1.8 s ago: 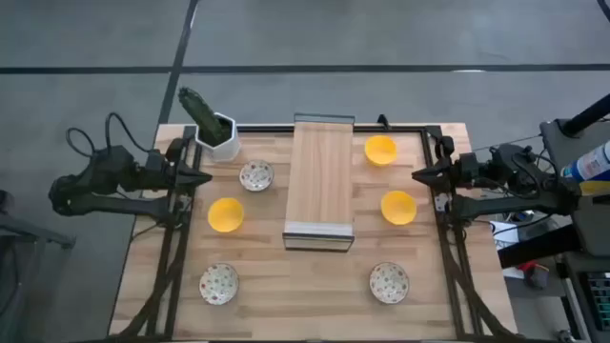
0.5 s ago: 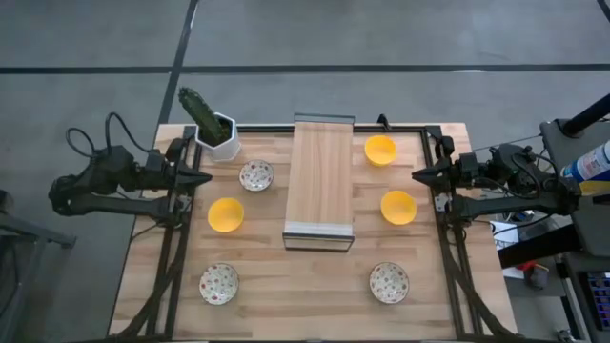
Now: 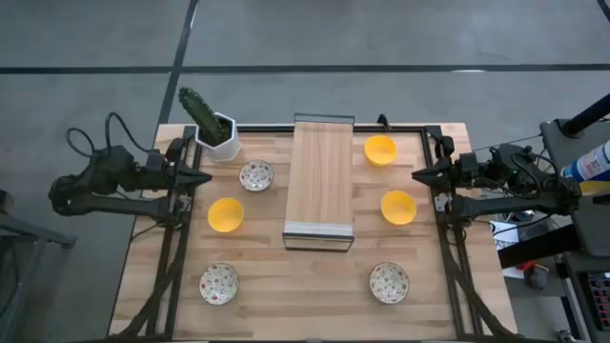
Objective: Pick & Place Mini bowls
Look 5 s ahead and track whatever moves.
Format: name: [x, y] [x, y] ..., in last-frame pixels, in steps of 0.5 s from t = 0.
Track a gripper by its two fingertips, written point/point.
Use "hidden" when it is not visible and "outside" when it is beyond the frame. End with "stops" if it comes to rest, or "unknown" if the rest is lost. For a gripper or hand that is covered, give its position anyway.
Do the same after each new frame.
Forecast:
white floral mini bowl: [389, 283] [389, 283] [389, 283] [389, 283] [389, 283] [389, 283] [389, 283] [390, 284] [391, 285] [386, 267] [372, 221]
robot's left gripper: [226, 182]/[226, 182] [226, 182]/[226, 182] [225, 173]/[225, 173] [222, 168]/[222, 168] [223, 167]/[223, 167] [223, 167]/[223, 167] [223, 167]/[223, 167] [223, 167]/[223, 167] [224, 168]/[224, 168] [228, 169]/[228, 169] [232, 171]/[232, 171]
robot's right gripper: [410, 177]/[409, 176] [406, 177]/[405, 175] [388, 195]/[388, 195] [391, 251]/[392, 251] [395, 260]/[400, 254] [398, 267]/[402, 260] [395, 273]/[399, 267] [397, 272]/[397, 271] [402, 276]/[402, 276] [395, 258]/[396, 258] [383, 214]/[383, 214]

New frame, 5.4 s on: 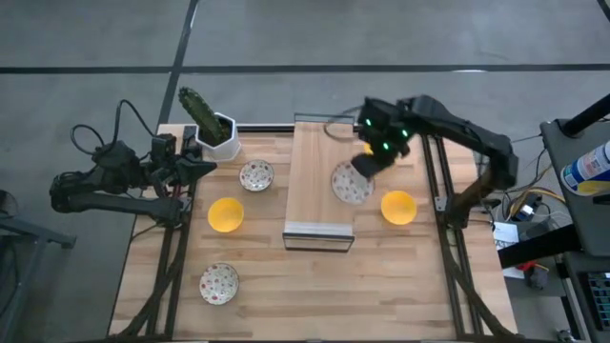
white floral mini bowl: [353, 182] [328, 138] [319, 142] [323, 136] stops
robot's left gripper: [233, 171]/[233, 171] [234, 171]/[234, 171] [234, 171]/[234, 171] [234, 172]/[234, 172] [234, 171]/[234, 172] [244, 178]/[244, 178] [249, 180]/[253, 180] [239, 175]/[246, 175] [234, 175]/[242, 176] [236, 175]/[243, 176] [241, 181]/[248, 182]
robot's right gripper: [365, 175]/[365, 175] [341, 135]/[341, 135] [334, 139]/[334, 139] [337, 134]/[337, 134] [334, 135]/[339, 134] [338, 128]/[343, 128] [346, 124]/[350, 121] [345, 142]/[347, 138] [345, 160]/[346, 156] stops

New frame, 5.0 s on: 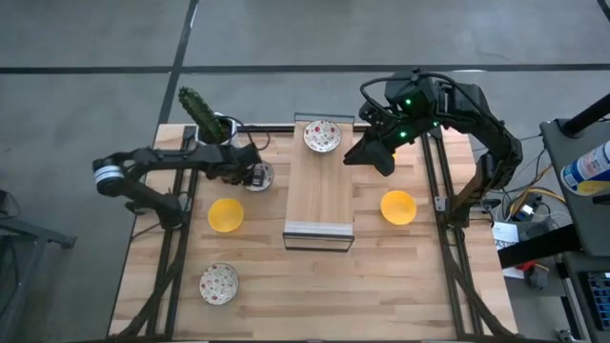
white floral mini bowl: [256, 175] [259, 169] [262, 162] [270, 158] [285, 161] [296, 165] [301, 164] [307, 158] [311, 152] [315, 146] [318, 146]
robot's left gripper: [241, 181]/[248, 182] [249, 181]/[249, 181] [251, 166]/[251, 166] [260, 157]/[260, 157] [276, 161]/[276, 161] [287, 162]/[287, 162] [289, 160]/[289, 160] [291, 154]/[292, 155] [293, 148]/[297, 149] [296, 138]/[300, 139] [290, 112]/[295, 114]
robot's right gripper: [344, 163]/[345, 159] [344, 163]/[345, 158] [342, 157]/[343, 153] [327, 154]/[331, 152] [315, 160]/[322, 156] [312, 162]/[322, 157] [317, 162]/[323, 159] [321, 160]/[322, 160] [326, 157]/[326, 157] [332, 145]/[332, 145] [334, 142]/[334, 142]

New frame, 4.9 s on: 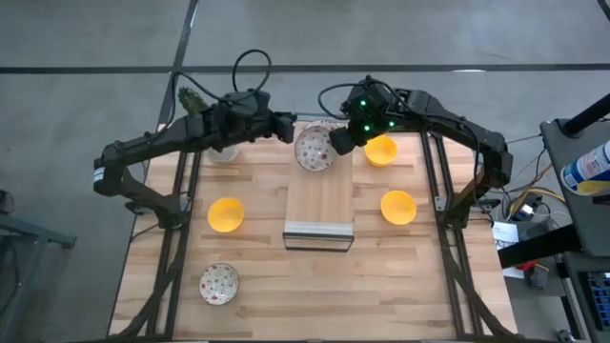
white floral mini bowl: [316, 149] [324, 134] stops
robot's left gripper: [291, 114]/[295, 116] [288, 118]/[292, 120] [282, 133]/[285, 134] [278, 139]/[281, 141] [278, 140]/[281, 141] [278, 140]/[281, 142] [270, 153]/[274, 155] stops
robot's right gripper: [332, 145]/[332, 145] [342, 133]/[342, 133] [339, 129]/[339, 129] [340, 132]/[340, 132] [340, 133]/[340, 133] [336, 130]/[341, 129] [337, 126]/[341, 125] [339, 129]/[339, 129] [341, 130]/[341, 130] [340, 133]/[340, 133] [333, 145]/[333, 145]

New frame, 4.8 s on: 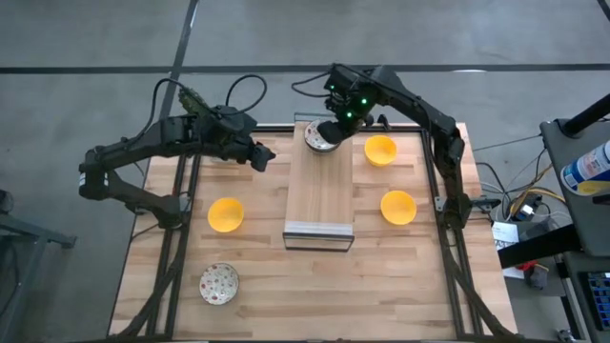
robot's left gripper: [271, 154]/[274, 155] [271, 153]/[275, 155] [271, 153]/[274, 155] [271, 153]/[274, 155] [265, 184]/[267, 187] [259, 232]/[260, 237] [220, 256]/[221, 261] [213, 259]/[214, 265] [217, 262]/[219, 267] [217, 261]/[219, 266] [226, 270]/[228, 273]
robot's right gripper: [333, 144]/[333, 144] [335, 150]/[335, 150] [330, 145]/[330, 145] [332, 148]/[332, 148] [320, 142]/[320, 142] [324, 164]/[324, 164] [311, 181]/[311, 181] [305, 179]/[305, 179] stops

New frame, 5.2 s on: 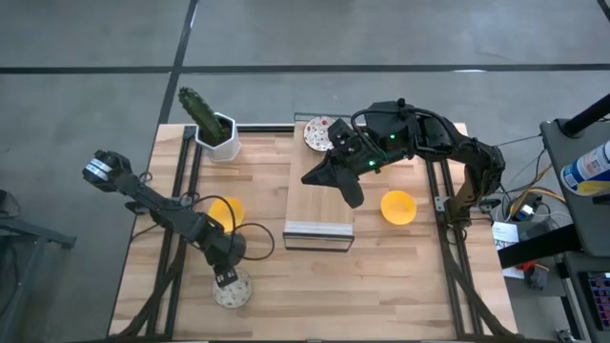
white floral mini bowl: [233, 288] [238, 285] [252, 277] [276, 210] [287, 168] [299, 143] [306, 135] [313, 130] [319, 125] [325, 121] [324, 126]
robot's left gripper: [228, 271]/[228, 272] [234, 269]/[234, 270] [248, 260]/[248, 260] [264, 191]/[264, 191] [271, 155]/[271, 155] [281, 132]/[281, 132] [289, 126]/[289, 126] [293, 115]/[297, 117] [280, 100]/[287, 104] [272, 108]/[278, 111] [268, 124]/[273, 127]
robot's right gripper: [303, 181]/[303, 181] [301, 184]/[301, 184] [309, 195]/[309, 194] [307, 184]/[312, 179] [310, 154]/[316, 151] [314, 137]/[320, 135] [320, 132]/[321, 131] [324, 127]/[324, 127] [329, 118]/[329, 118] [340, 118]/[340, 118] [336, 126]/[337, 126]

